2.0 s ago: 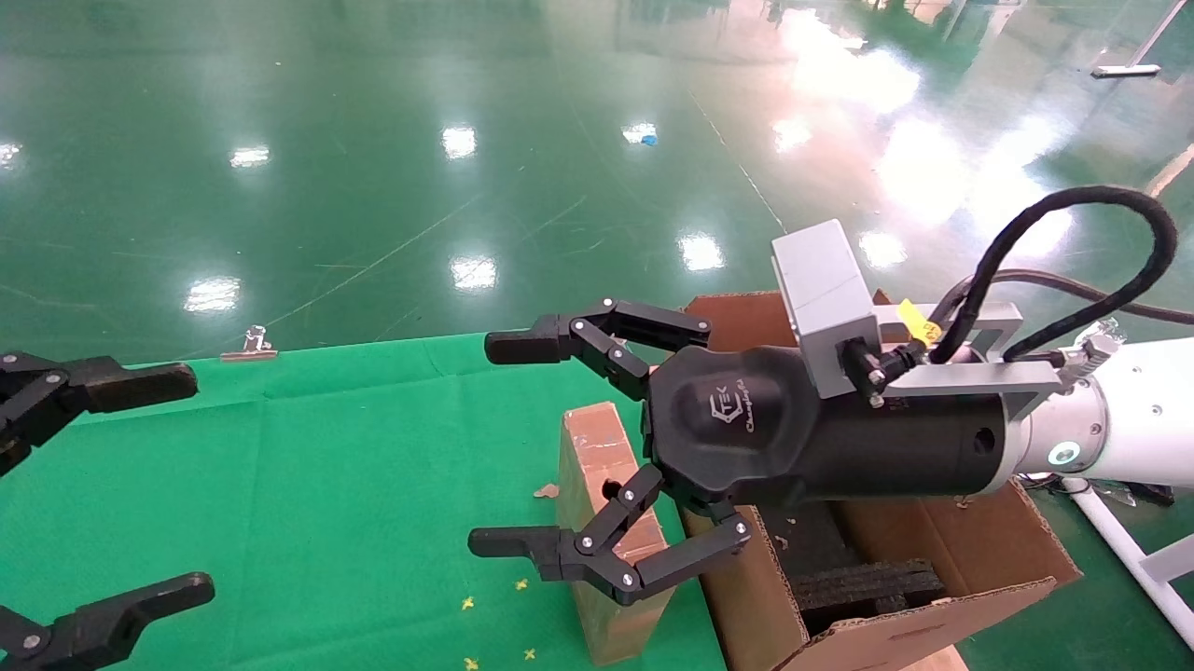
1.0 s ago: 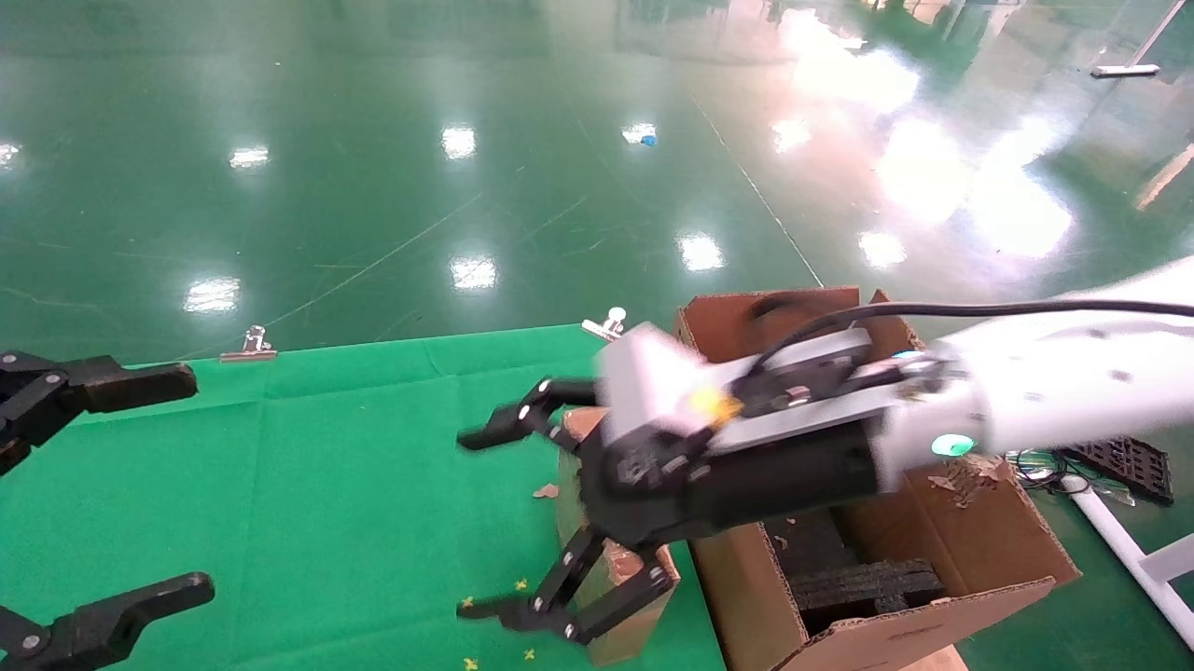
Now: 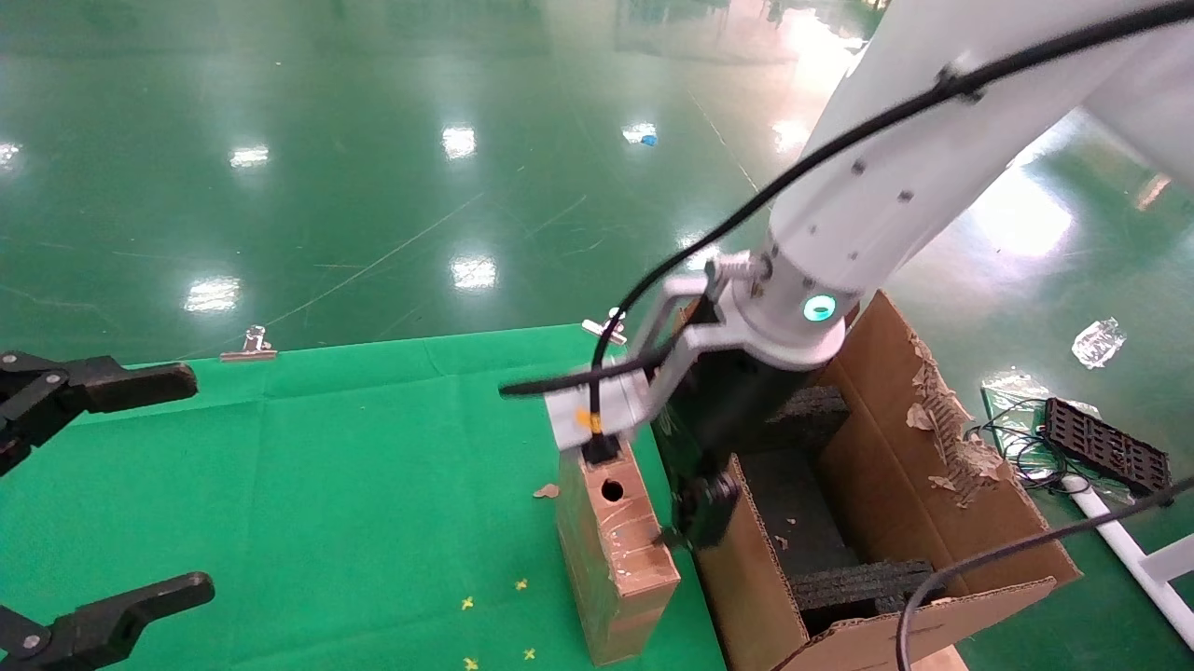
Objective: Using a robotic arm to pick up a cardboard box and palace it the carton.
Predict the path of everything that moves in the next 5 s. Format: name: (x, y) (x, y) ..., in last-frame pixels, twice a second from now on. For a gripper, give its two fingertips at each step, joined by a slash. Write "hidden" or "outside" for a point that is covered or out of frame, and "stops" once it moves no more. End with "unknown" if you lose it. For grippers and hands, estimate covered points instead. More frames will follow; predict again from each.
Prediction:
small taped cardboard box: (614, 533) (614, 533) (614, 533) (614, 533) (623, 531) (626, 493) (706, 331) (855, 247) (923, 408) (914, 445) (894, 468)
robot's left gripper: outside/(42, 471) outside/(42, 471) outside/(42, 471) outside/(42, 471) outside/(49, 475) (82, 634)/(74, 493) (101, 583)/(97, 526) (104, 558)/(103, 546) (104, 561)/(102, 544) (99, 593)/(93, 518) (75, 647)/(67, 486)
robot's right gripper: (642, 540)/(612, 451) (647, 537)/(643, 449) (600, 533)/(643, 471) (598, 548)/(646, 491) (610, 556)/(651, 505) (632, 535)/(655, 504) (710, 306)/(722, 296) (888, 309)/(903, 305) (930, 405)/(946, 402) (929, 453)/(944, 450) (906, 480)/(919, 477)

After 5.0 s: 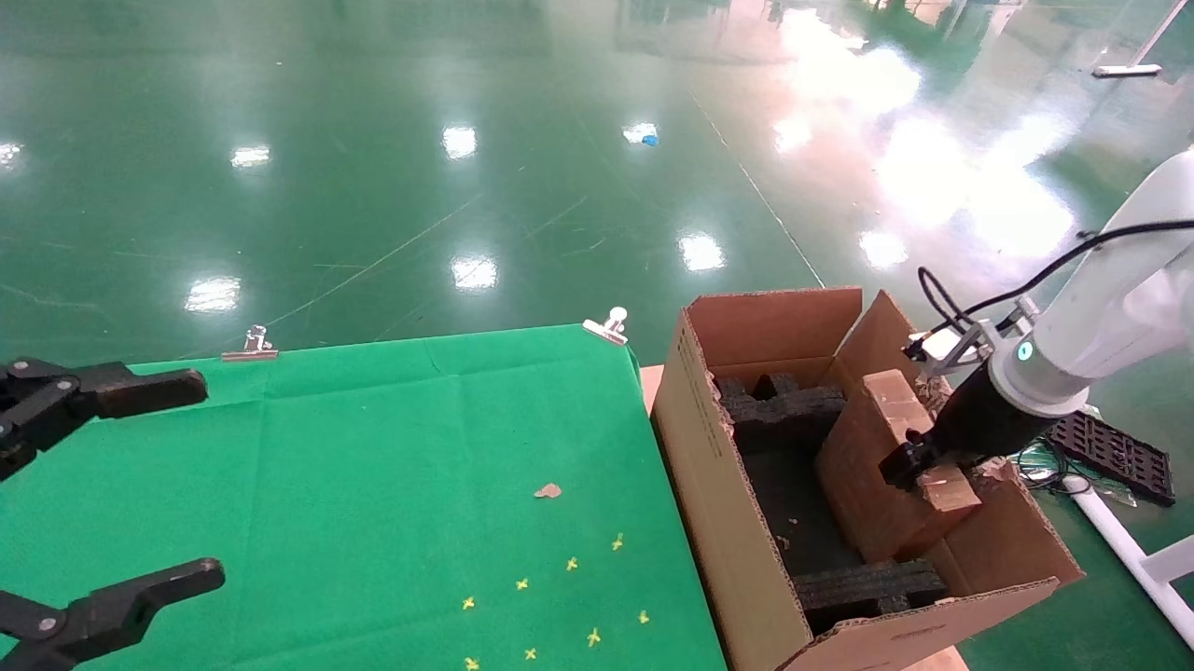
small taped cardboard box: (894, 468) (883, 462) (881, 465) (872, 481) (861, 501) (853, 516) stops
robot's left gripper: (75, 647)/(67, 486) outside/(45, 473) stops
robot's right gripper: (906, 480)/(919, 477) (892, 471)/(904, 468) (892, 471)/(912, 466) (878, 470)/(918, 460) (852, 361)/(909, 344) (824, 250)/(880, 223) (700, 300)/(742, 268) (577, 370)/(609, 323) (507, 425)/(530, 351) (492, 502)/(503, 376) (500, 559)/(504, 399)

